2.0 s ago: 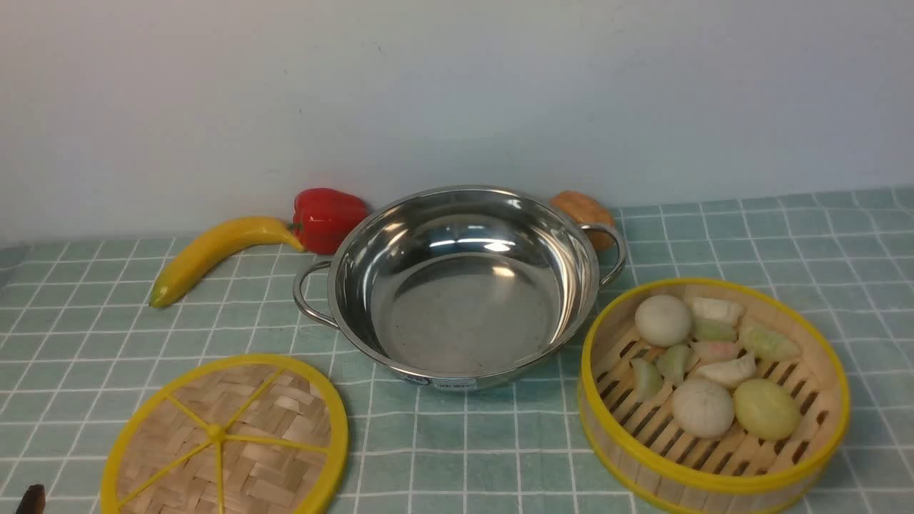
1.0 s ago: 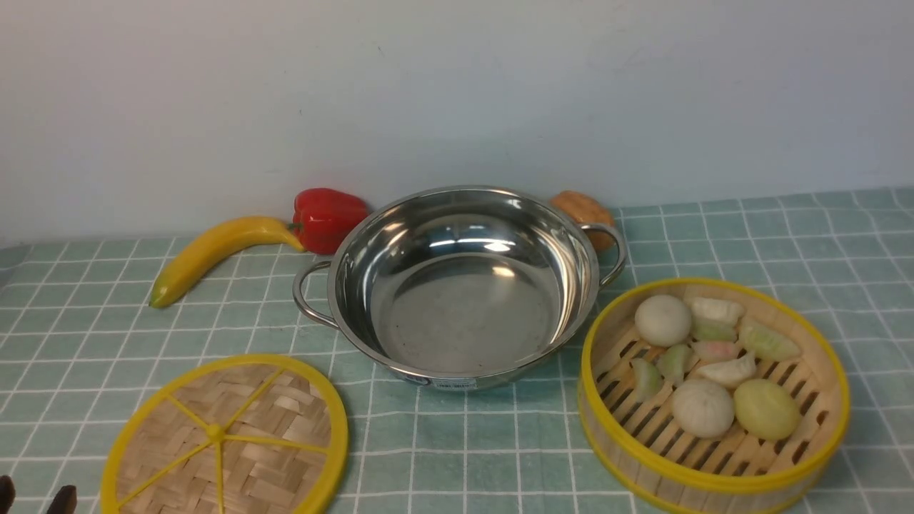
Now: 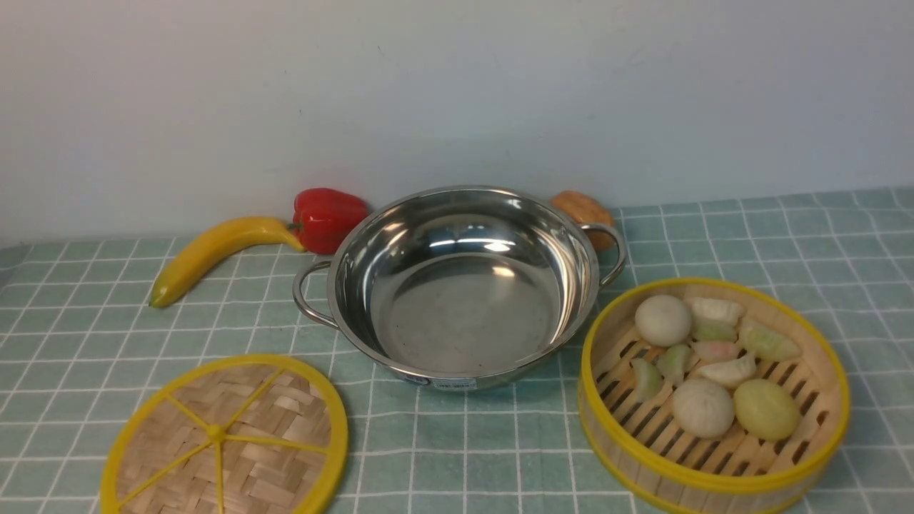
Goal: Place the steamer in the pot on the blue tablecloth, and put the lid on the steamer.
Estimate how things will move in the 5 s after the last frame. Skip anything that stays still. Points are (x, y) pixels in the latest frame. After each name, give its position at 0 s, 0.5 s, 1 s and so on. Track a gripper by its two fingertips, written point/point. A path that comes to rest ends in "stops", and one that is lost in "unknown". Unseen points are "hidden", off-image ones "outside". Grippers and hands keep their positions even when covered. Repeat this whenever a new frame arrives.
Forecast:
bamboo steamer with buns and dumplings: (714, 397) (714, 397) (714, 397) (714, 397) (714, 397) (717, 399) (753, 429) (752, 315) (524, 219) (461, 266) (461, 285)
robot's left gripper: outside outside (7, 410)/(60, 409) (77, 490)/(125, 486) (96, 473)/(142, 469) stops
robot's right gripper: outside outside outside (893, 388)/outside (843, 391)/(894, 401) (832, 406)/(870, 415) (866, 417)/(878, 419) (891, 306)/(904, 307) (616, 151)/(626, 150) (549, 227)/(557, 226) (547, 254)/(555, 252)

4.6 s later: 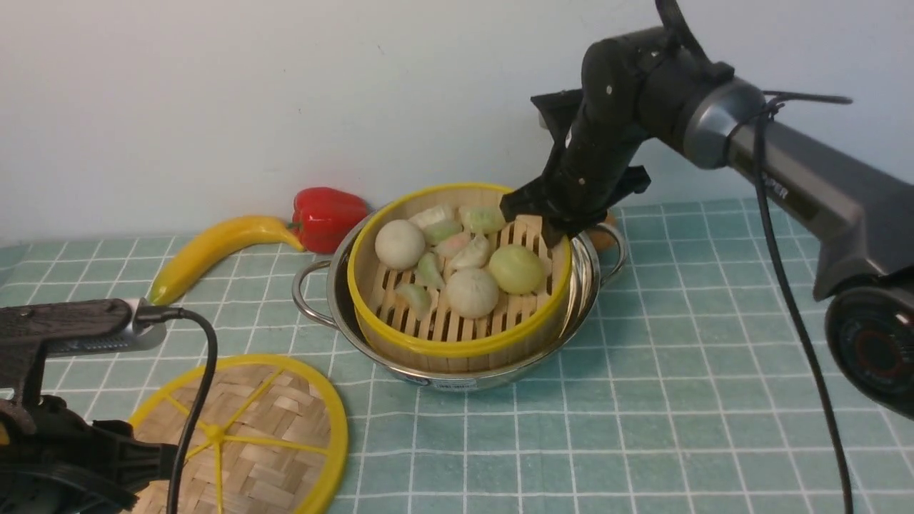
woven bamboo lid with yellow rim: (224, 445) (224, 445) (224, 445) (224, 445) (222, 440) (203, 419) (181, 338) (305, 301) (430, 265) (456, 268) (461, 275)
robot's left gripper: (96, 471)/(141, 468) (96, 468)/(142, 465) (108, 439)/(152, 436) (177, 429)/(214, 426) (216, 436)/(234, 434) (188, 433)/(204, 432) (183, 266)/(200, 267) (411, 204)/(425, 207) (436, 228)/(448, 231) (444, 241)/(456, 243) (452, 248)/(463, 250)
robot's right gripper: (549, 237)/(557, 236) (547, 253)/(555, 252) (529, 245)/(566, 240) (530, 41)/(589, 40) outside outside outside outside outside outside outside

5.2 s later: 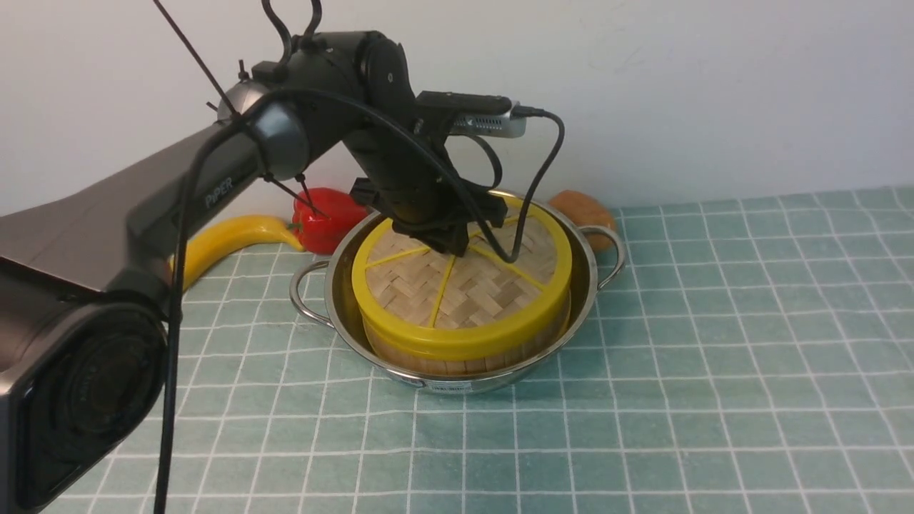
robot's left gripper: (452, 248)/(464, 251) (414, 141)/(469, 152) outside (17, 263)/(17, 263) (106, 391)/(109, 392) (19, 381)/(27, 383) outside outside/(6, 512) outside/(9, 512) stops

